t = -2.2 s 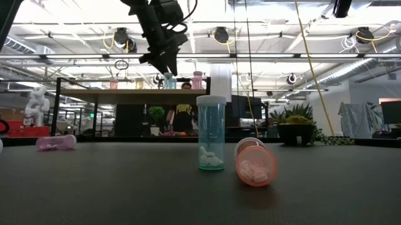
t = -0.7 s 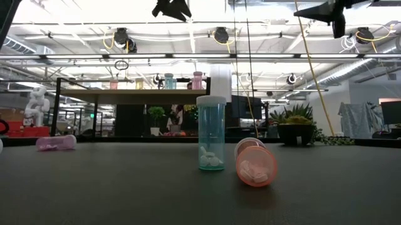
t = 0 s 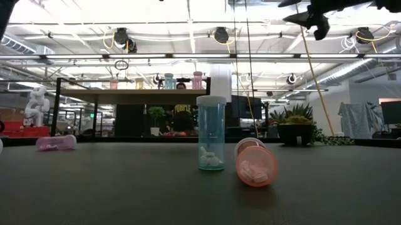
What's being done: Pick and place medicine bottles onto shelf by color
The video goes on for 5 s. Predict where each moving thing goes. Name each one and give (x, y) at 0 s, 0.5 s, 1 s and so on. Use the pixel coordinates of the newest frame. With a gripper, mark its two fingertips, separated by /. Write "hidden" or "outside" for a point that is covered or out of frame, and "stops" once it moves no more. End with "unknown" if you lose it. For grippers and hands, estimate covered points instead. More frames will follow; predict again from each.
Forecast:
left gripper: outside outside (108, 5)/(116, 0) (70, 61)/(82, 55) (55, 96)/(68, 89) (42, 101)/(57, 93) (35, 69)/(58, 58) (21, 68)/(46, 58) (9, 103)/(22, 98) (0, 140)/(2, 139) (0, 153)/(0, 156)
right gripper: (283, 19)/(278, 6) (258, 18)/(258, 0) outside (270, 3)/(269, 0) (264, 13)/(262, 1) (250, 27)/(247, 6) outside outside outside outside outside

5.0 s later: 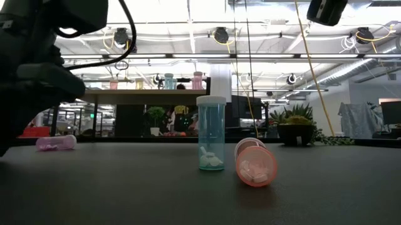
yellow pill bottle: hidden hidden hidden hidden hidden (0, 146) (38, 106) (106, 46) (131, 46) (133, 65) (135, 75)
left gripper: (0, 153)/(0, 156) (0, 153)/(5, 155) (0, 153)/(2, 154) (0, 152)/(0, 153) (0, 152)/(0, 153) (0, 148)/(11, 149) (45, 104)/(57, 105) (111, 40)/(122, 37) (128, 38)/(138, 35) (131, 58)/(139, 56) (132, 66)/(140, 64)
right gripper: outside outside outside outside outside outside outside (275, 0)/(275, 0) (273, 0)/(273, 0) (268, 0)/(268, 0) (265, 0)/(265, 0)

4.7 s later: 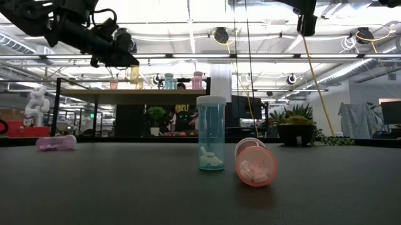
yellow pill bottle: (134, 73) (135, 76) (136, 79) (137, 82) (137, 82) (137, 82) (137, 82) (137, 82) (137, 82) (137, 82) hidden
left gripper: (132, 66)/(139, 64) (131, 67)/(140, 64) (130, 68)/(141, 64) (129, 69)/(142, 64) (115, 60)/(125, 49) (108, 23)/(121, 4) (137, 35)/(152, 14) (171, 15)/(179, 0) outside (247, 27)/(250, 10) (308, 78)/(321, 61)
right gripper: (266, 0)/(266, 0) (264, 0)/(264, 0) (261, 0)/(261, 0) (258, 0)/(259, 0) (266, 0)/(266, 0) outside (292, 4)/(296, 1) (313, 27)/(320, 8) (351, 52)/(335, 23) (390, 54)/(354, 30) (391, 74)/(366, 34)

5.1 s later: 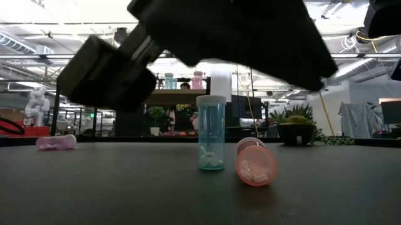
orange pill bottle: (255, 162) (255, 162) (228, 161) (220, 158) (212, 156) (212, 156) (212, 156) (212, 156) (212, 156) (213, 156) (230, 150)
teal pill bottle: (212, 133) (212, 133) (207, 133) (206, 133) (206, 133) (206, 133) (206, 133) (202, 141) (200, 148) stops
left gripper: (320, 89)/(335, 71) (276, 129)/(284, 121) (253, 150)/(293, 120) (242, 109)/(278, 76) (231, 69)/(264, 32) (253, 65)/(288, 22) (273, 83)/(316, 43) (250, 116)/(288, 97) (236, 141)/(270, 138) (239, 150)/(266, 149) (255, 145)/(268, 144)
right gripper: (391, 77)/(368, 35) (400, 76)/(377, 32) outside outside outside outside outside outside outside outside outside

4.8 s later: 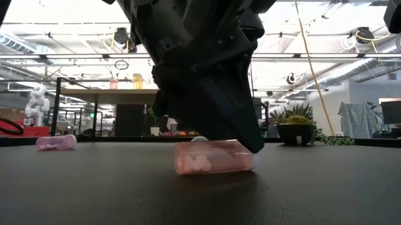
orange pill bottle: (217, 157) (249, 139) (292, 12) hidden hidden hidden hidden hidden hidden hidden hidden
left gripper: (243, 152)/(258, 152) (273, 134)/(284, 133) (294, 19)/(308, 11) outside outside outside outside outside outside outside outside

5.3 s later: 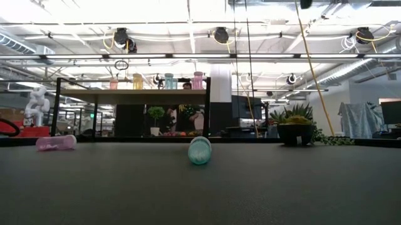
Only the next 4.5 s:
orange pill bottle: hidden hidden hidden (102, 77) (104, 81) (107, 82) stops
left gripper: outside outside outside (99, 71)/(109, 68) (102, 76)/(112, 73) (103, 77)/(114, 74) (102, 73)/(118, 69) (100, 48)/(117, 46) outside outside
right gripper: outside outside outside (277, 37)/(275, 24) (276, 40)/(274, 28) (276, 41)/(274, 29) (276, 39)/(274, 26) (278, 35)/(277, 21) (292, 53)/(292, 34) (334, 61)/(323, 38)

